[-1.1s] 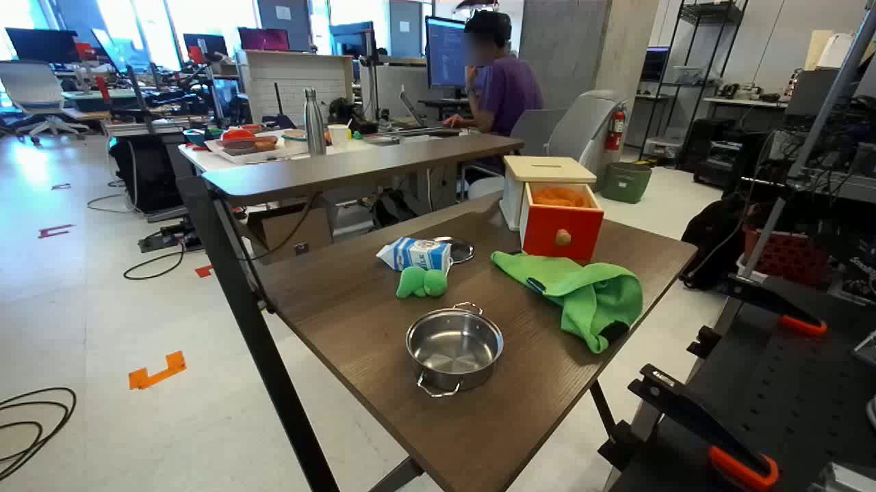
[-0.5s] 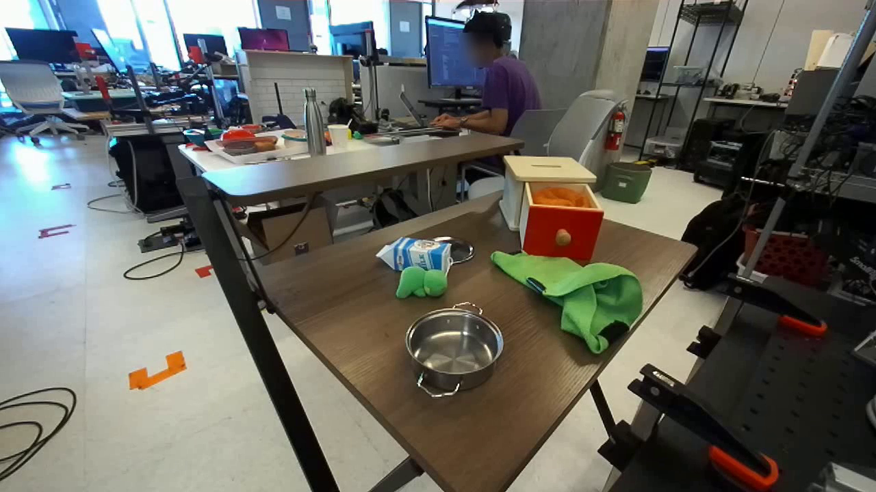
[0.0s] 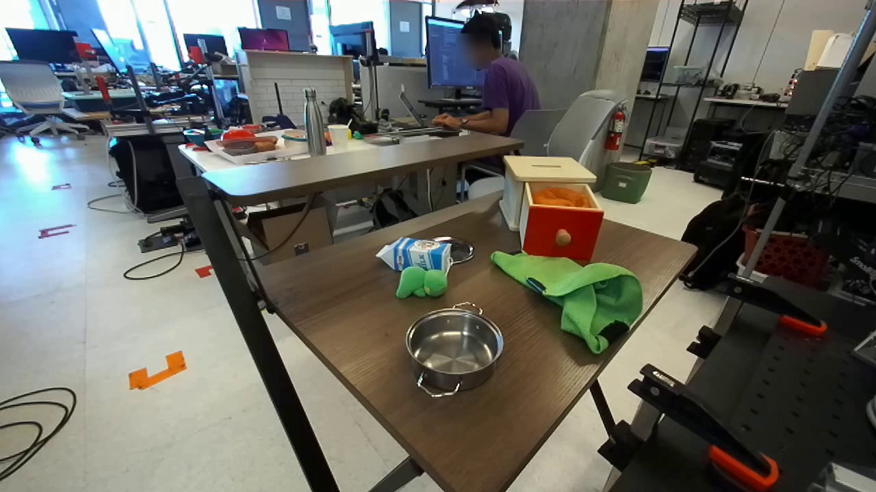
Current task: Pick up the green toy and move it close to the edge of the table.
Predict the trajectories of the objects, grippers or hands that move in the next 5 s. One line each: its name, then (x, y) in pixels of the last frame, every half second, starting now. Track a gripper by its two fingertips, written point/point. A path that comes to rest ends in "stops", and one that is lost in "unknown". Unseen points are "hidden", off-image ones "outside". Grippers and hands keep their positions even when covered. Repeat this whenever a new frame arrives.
green plush toy: (422, 282) (422, 282) (422, 282) (422, 282) (422, 282) (422, 282) (422, 282) (420, 282) (417, 283) (393, 279) (367, 274)
gripper: outside outside (517, 57)/(433, 20) (473, 150)/(395, 133) (464, 195)/(396, 188) (462, 237)/(399, 240) (450, 257)/(387, 263) (445, 276)/(400, 282) (428, 278)/(415, 280) (408, 275)/(403, 275) (373, 249)/(368, 250)

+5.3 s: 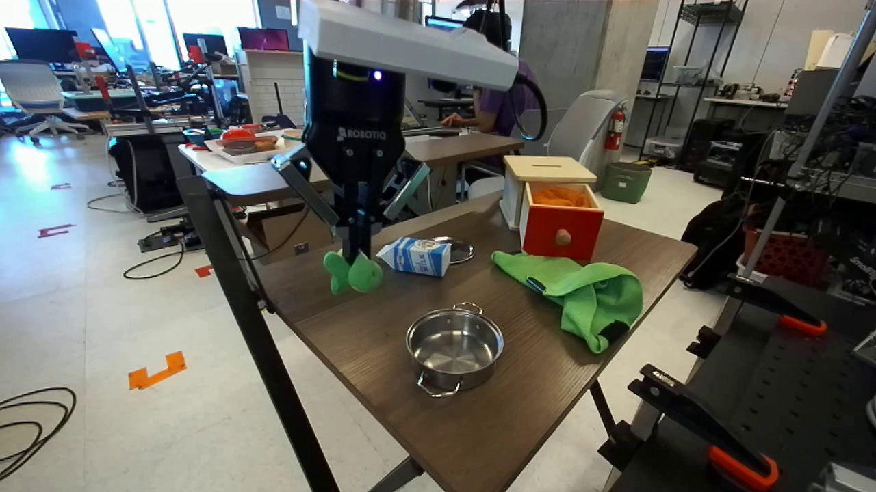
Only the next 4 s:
green plush toy: (353, 272) (401, 305) (466, 276) (523, 237) (544, 250) (550, 296) (556, 341) (562, 361) (567, 364)
gripper: (362, 259)/(355, 260) (400, 301)/(394, 303) (483, 271)/(478, 273) (530, 211)/(526, 212) (552, 238)/(547, 240) (568, 284)/(564, 285) (554, 312)/(549, 313) (555, 311)/(518, 320) (554, 287)/(486, 300)

